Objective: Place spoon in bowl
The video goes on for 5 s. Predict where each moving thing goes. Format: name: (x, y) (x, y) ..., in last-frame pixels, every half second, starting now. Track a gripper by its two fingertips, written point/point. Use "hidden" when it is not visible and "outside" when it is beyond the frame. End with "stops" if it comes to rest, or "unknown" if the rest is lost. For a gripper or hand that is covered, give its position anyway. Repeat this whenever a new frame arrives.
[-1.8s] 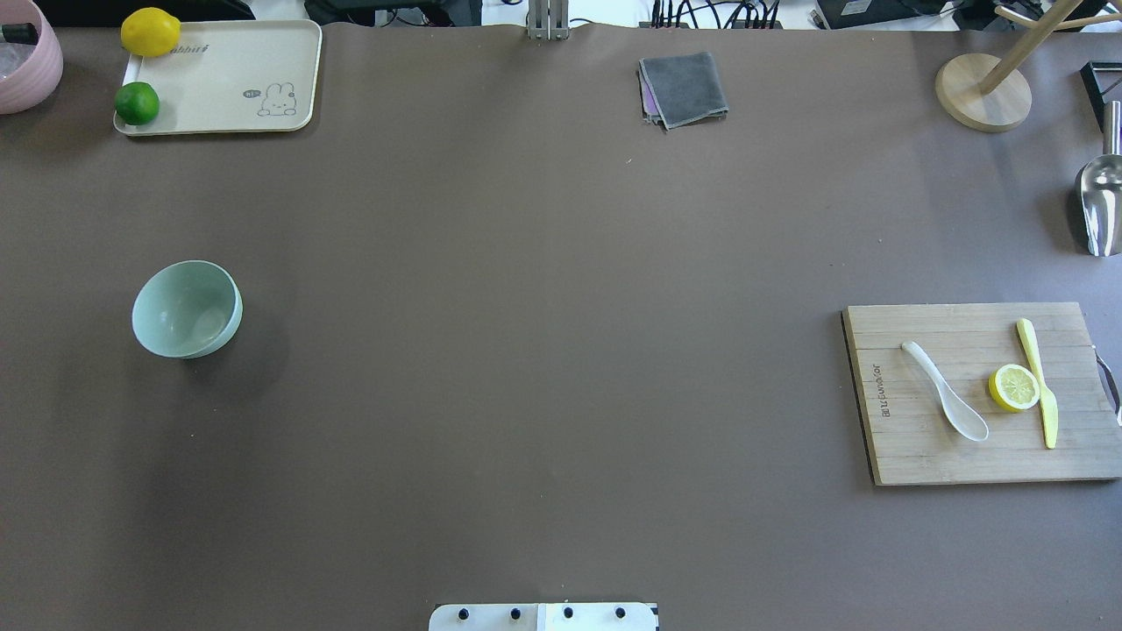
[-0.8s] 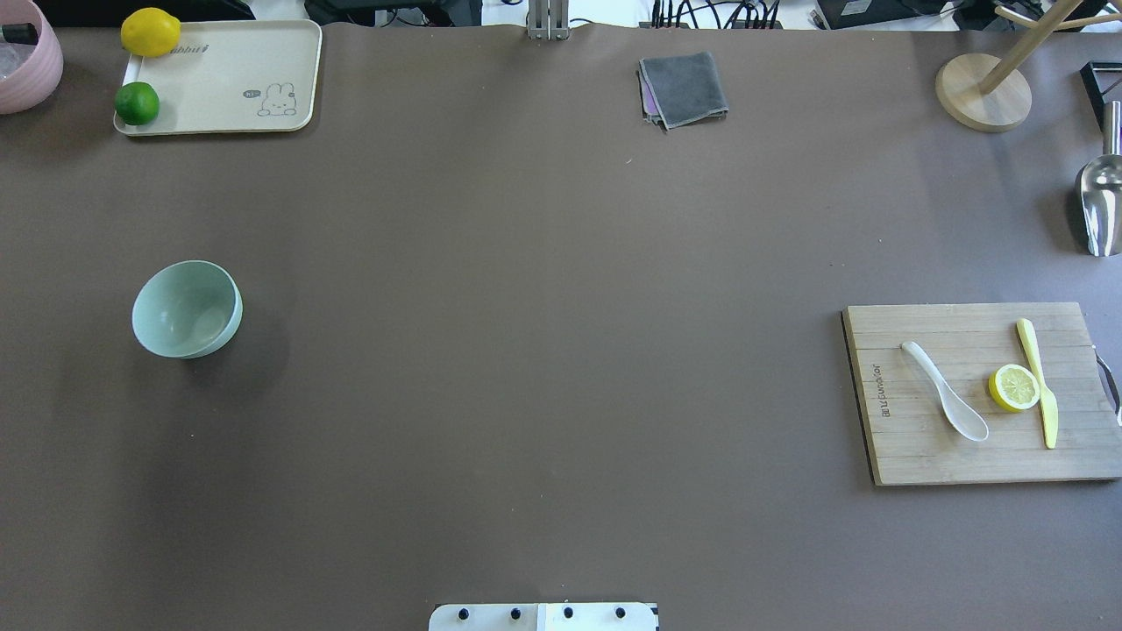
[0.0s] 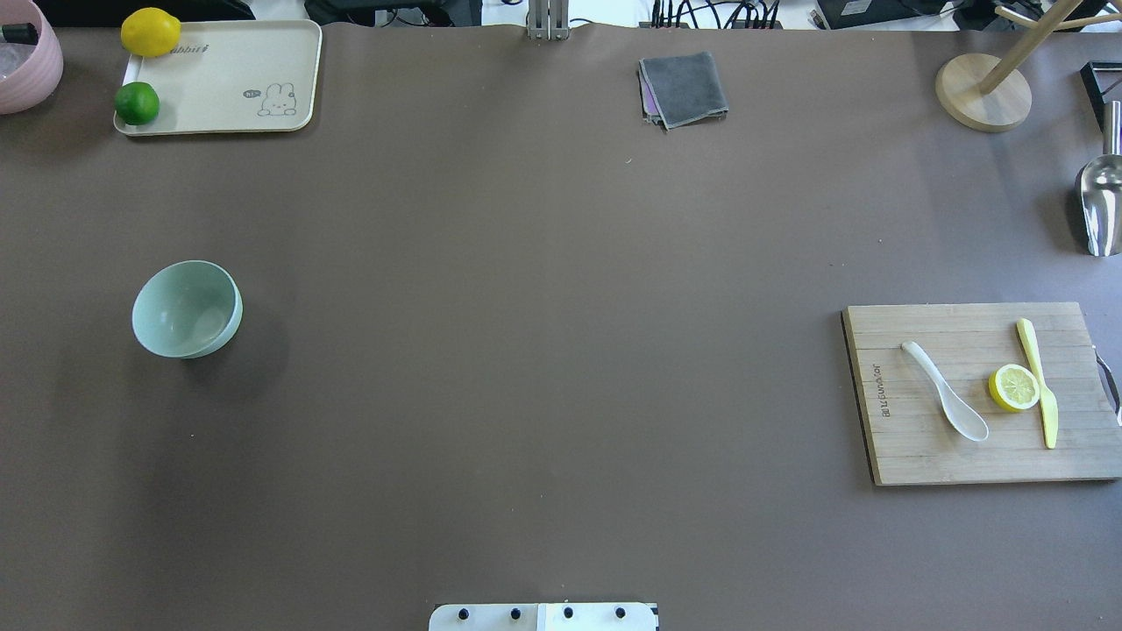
light green bowl: (186, 310) (186, 310) (186, 310) (186, 310) (186, 310) (186, 310) (184, 310) (181, 309) (238, 287) (326, 255) (440, 241)
robot's left gripper: outside outside outside outside/(48, 219) (120, 242)/(177, 245) (128, 261)/(183, 266) (116, 287)/(165, 293) (140, 311)/(148, 312) (167, 318)/(169, 318) (277, 265)/(280, 265) (440, 236)/(443, 236)
robot's right gripper: outside outside outside outside outside outside outside outside outside outside (1105, 206)/outside

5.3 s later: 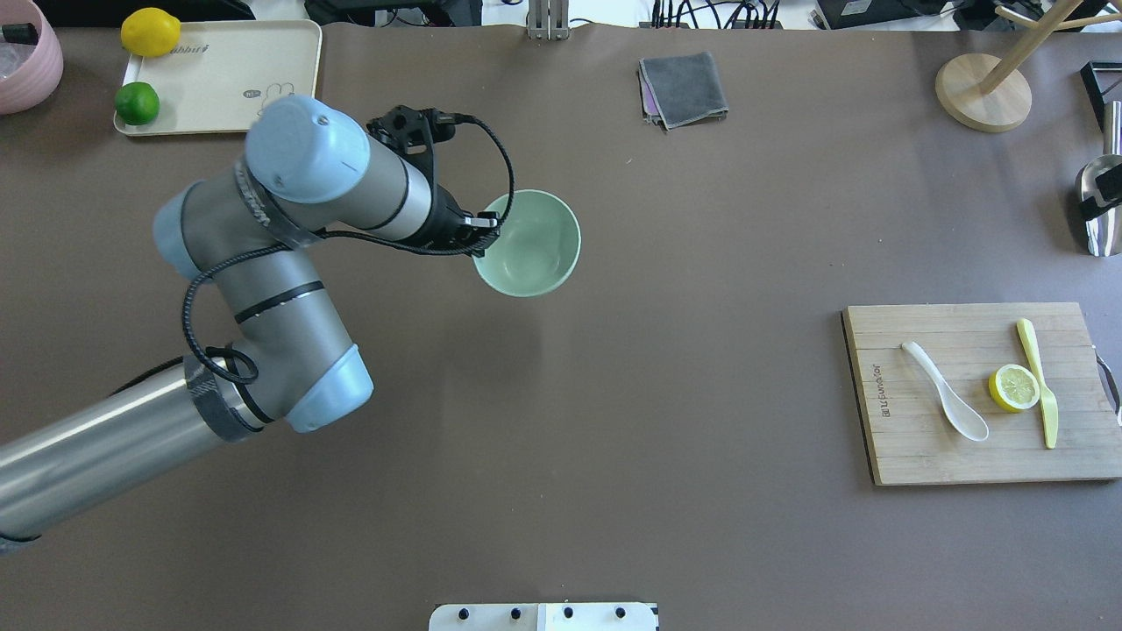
light green bowl: (528, 244) (553, 281) (558, 293) stops
white soup spoon: (950, 398) (950, 398) (950, 398) (950, 398) (950, 398) (950, 398) (950, 398) (951, 396) (950, 390) (929, 355) (832, 312)
robot's left gripper: (485, 256)/(488, 256) (506, 291)/(509, 291) (495, 275)/(536, 275) (415, 221)/(486, 223) (334, 206)/(406, 216) (314, 211)/(385, 223) (311, 213)/(382, 225) (311, 213)/(382, 225) (313, 213)/(384, 226) (299, 209)/(370, 221) (223, 210)/(295, 222)
robot's right gripper: (1076, 217)/outside (1037, 249)/(1099, 241) (1007, 275)/(1068, 261) (966, 312)/(1021, 289) (922, 347)/(975, 322) (912, 368)/(963, 341) (907, 375)/(956, 349) (911, 375)/(942, 358) (920, 368)/(929, 363) (897, 326)/(908, 321) (809, 265)/(822, 263)

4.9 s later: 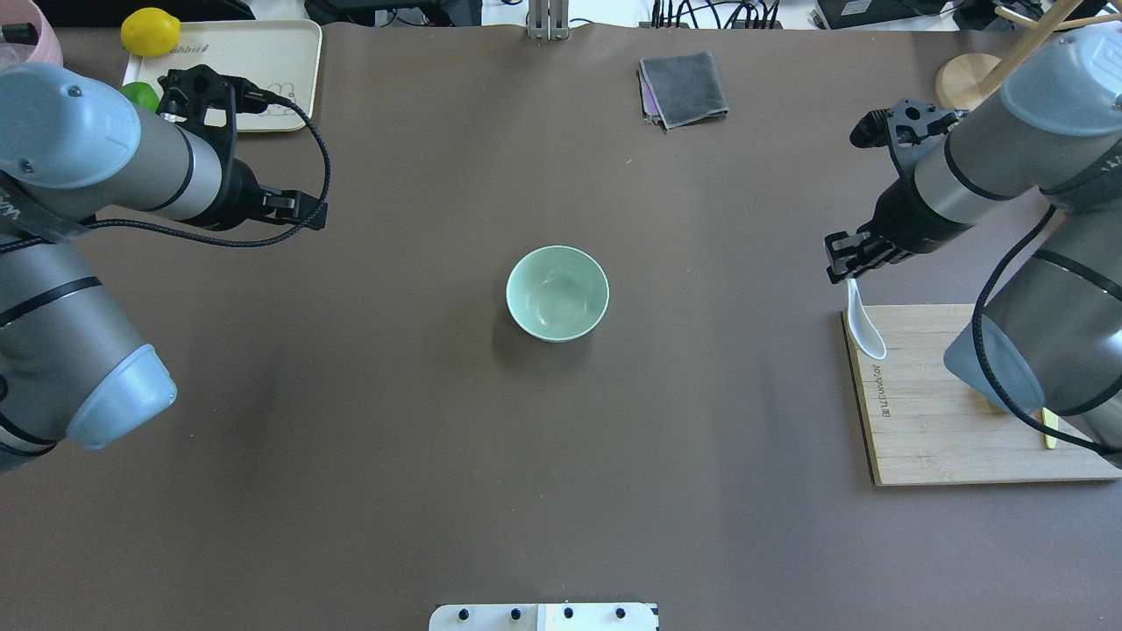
white soup spoon: (861, 319) (722, 287) (630, 271) (584, 269) (572, 278) (561, 286) stops
robot's left gripper: (244, 208)/(317, 219) (89, 197)/(163, 221) outside/(54, 212) outside/(46, 217) outside/(37, 212) outside/(33, 206) outside/(34, 206) outside/(31, 200) outside outside outside
robot's right gripper: (831, 276)/(844, 274) (707, 237)/(720, 238) (616, 225)/(629, 226) (574, 221)/(586, 223) (572, 229)/(584, 230) (559, 245)/(571, 246) (551, 244)/(577, 246) (573, 205)/(643, 212) (804, 193)/(878, 189) (1066, 185)/outside outside

